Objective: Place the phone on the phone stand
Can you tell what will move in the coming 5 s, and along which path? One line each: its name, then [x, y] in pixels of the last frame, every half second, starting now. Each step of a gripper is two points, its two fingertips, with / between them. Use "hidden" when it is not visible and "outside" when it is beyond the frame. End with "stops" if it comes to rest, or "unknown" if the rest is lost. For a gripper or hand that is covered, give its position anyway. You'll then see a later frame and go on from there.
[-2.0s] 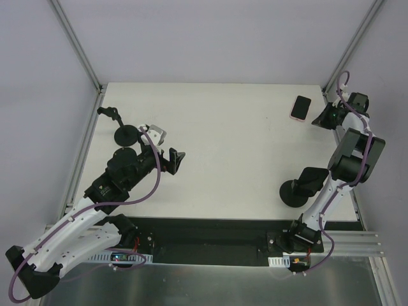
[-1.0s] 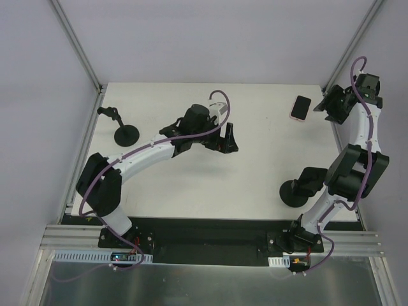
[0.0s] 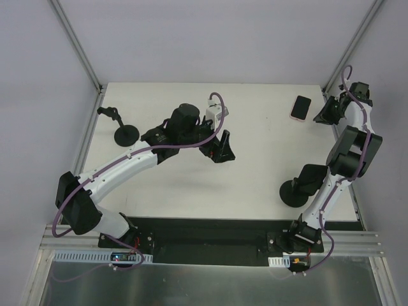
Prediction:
robot's left gripper: [223, 145]/[235, 157] [222, 147]/[234, 159] [221, 148]/[234, 160] [221, 148]/[233, 159] [220, 147]/[233, 159] [220, 148]/[233, 160] [220, 149]/[233, 161] [224, 153]/[235, 167] stops
robot's right gripper: [315, 120]/[317, 121] [312, 122]/[314, 124] [307, 121]/[308, 122] [304, 122]/[304, 122] [315, 123]/[316, 123] [313, 105]/[317, 110] [300, 109]/[318, 120] [313, 134]/[336, 147] [299, 161]/[323, 170] [300, 170]/[326, 178] [306, 170]/[327, 179]

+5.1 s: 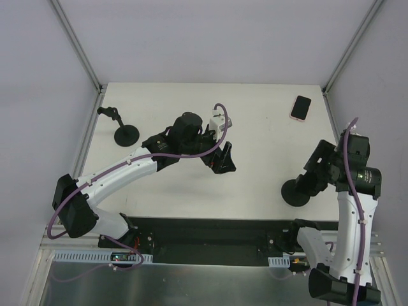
black stand holding a black phone: [305, 185] [322, 170] [341, 155] stops
robot's right gripper: [309, 166]/[330, 178] [338, 137]/[354, 153] [357, 129]/[369, 145] [359, 134]/[368, 151] [358, 133]/[368, 154] [357, 109]/[379, 127] [289, 73]/[312, 79] [297, 94]/[311, 106] [299, 95]/[312, 108] [299, 102]/[310, 116] [291, 103]/[302, 117]

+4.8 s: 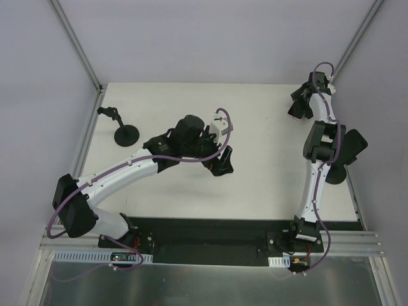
phone with pink case: [298, 106] [296, 107] [296, 107] [293, 110] [286, 116] [294, 109] [295, 106] [294, 106] [293, 105] [287, 108] [281, 112]
robot's right gripper: [294, 101]/[305, 115] [289, 107]/[300, 118] [290, 112]/[297, 118] [286, 117]/[291, 122] [272, 120]/[282, 129] [285, 105]/[296, 119] [288, 101]/[299, 115] [290, 108]/[294, 112] [287, 111]/[288, 113] [282, 118]/[283, 119] [253, 130]/[269, 142]

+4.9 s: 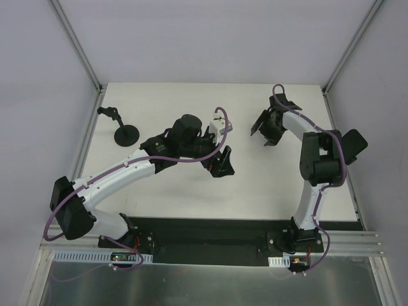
phone with pink case: [281, 112] [281, 112] [280, 112] [279, 112] [279, 112] [278, 117] [271, 137] [268, 145] [268, 143] [267, 140] [266, 140]
robot's right gripper: [253, 135]/[266, 144] [268, 102]/[283, 114] [270, 109]/[284, 121] [269, 111]/[282, 123] [271, 111]/[284, 122] [272, 114]/[283, 123] [262, 145]/[276, 152] [257, 144]/[276, 151] [264, 145]/[276, 150] [259, 143]/[259, 143] [252, 122]/[271, 128]

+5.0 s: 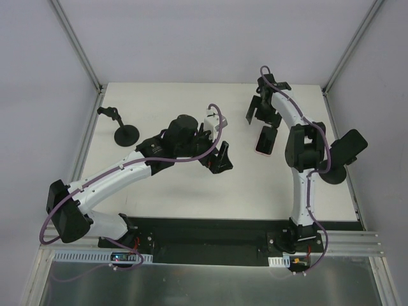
phone with pink case: [266, 140] [266, 141] [266, 141] [267, 141] [268, 141] [265, 142] [243, 147] [216, 149] [212, 150] [212, 154] [216, 165]
robot's left gripper: [220, 152]/[233, 166] [221, 153]/[234, 168] [222, 154]/[234, 169] [222, 154]/[234, 168] [223, 154]/[235, 169] [222, 154]/[235, 168] [207, 144]/[223, 153] [195, 142]/[207, 141] [199, 147]/[207, 148] [205, 150]/[206, 150] [211, 159]/[212, 159]
robot's right gripper: [252, 124]/[271, 130] [260, 140]/[278, 147] [258, 140]/[277, 147] [259, 142]/[276, 147] [260, 142]/[275, 147] [259, 141]/[274, 144] [241, 151]/[256, 146] [210, 159]/[223, 149] [205, 162]/[218, 151] [205, 164]/[218, 154] [209, 172]/[221, 160]

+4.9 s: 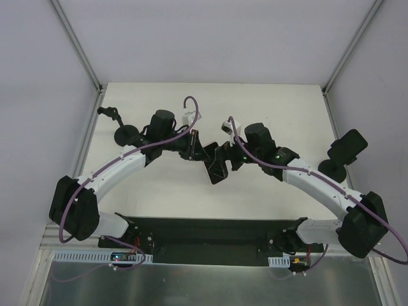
phone with pink case: [215, 163] [222, 168] [227, 164] [235, 165] [242, 169] [242, 169] [240, 169] [242, 168] [243, 169] [234, 178] [224, 181]
empty black phone stand: [121, 128] [121, 128] [121, 128] [121, 128] [121, 128] [125, 127] [153, 128] [203, 151] [211, 149] stops
robot's left gripper: [209, 157]/[210, 158] [213, 165]/[213, 166] [152, 128]/[174, 128] [91, 122]/[108, 103] [104, 124]/[112, 102] [114, 117]/[116, 113] [154, 124]/[157, 119] [186, 136]/[189, 132] [193, 139]/[212, 123] [202, 135]/[216, 147] [221, 165]/[217, 179]
robot's right gripper: [208, 170]/[221, 158] [214, 186]/[214, 184] [221, 176]/[222, 175] [229, 175]/[230, 174] [236, 179]/[237, 178] [236, 180]/[237, 179] [234, 179]/[235, 178] [236, 178]/[237, 177] [236, 178]/[237, 177] [232, 188]/[232, 187] [217, 196]/[217, 194]

